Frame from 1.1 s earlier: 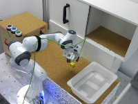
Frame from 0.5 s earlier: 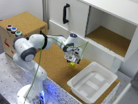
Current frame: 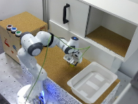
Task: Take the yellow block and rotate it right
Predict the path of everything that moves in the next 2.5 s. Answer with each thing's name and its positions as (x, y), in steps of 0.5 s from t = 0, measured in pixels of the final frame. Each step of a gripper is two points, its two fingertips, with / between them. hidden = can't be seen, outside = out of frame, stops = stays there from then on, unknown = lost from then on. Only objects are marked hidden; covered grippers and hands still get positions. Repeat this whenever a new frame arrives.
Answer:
yellow block: (72, 65) (72, 65) (72, 65) (73, 63) (73, 59) (73, 60)
gripper: (76, 63)/(71, 59) (76, 64)/(71, 60) (75, 63)/(73, 62) (76, 61)/(73, 59) (75, 58)/(73, 56) (76, 59)/(75, 57)

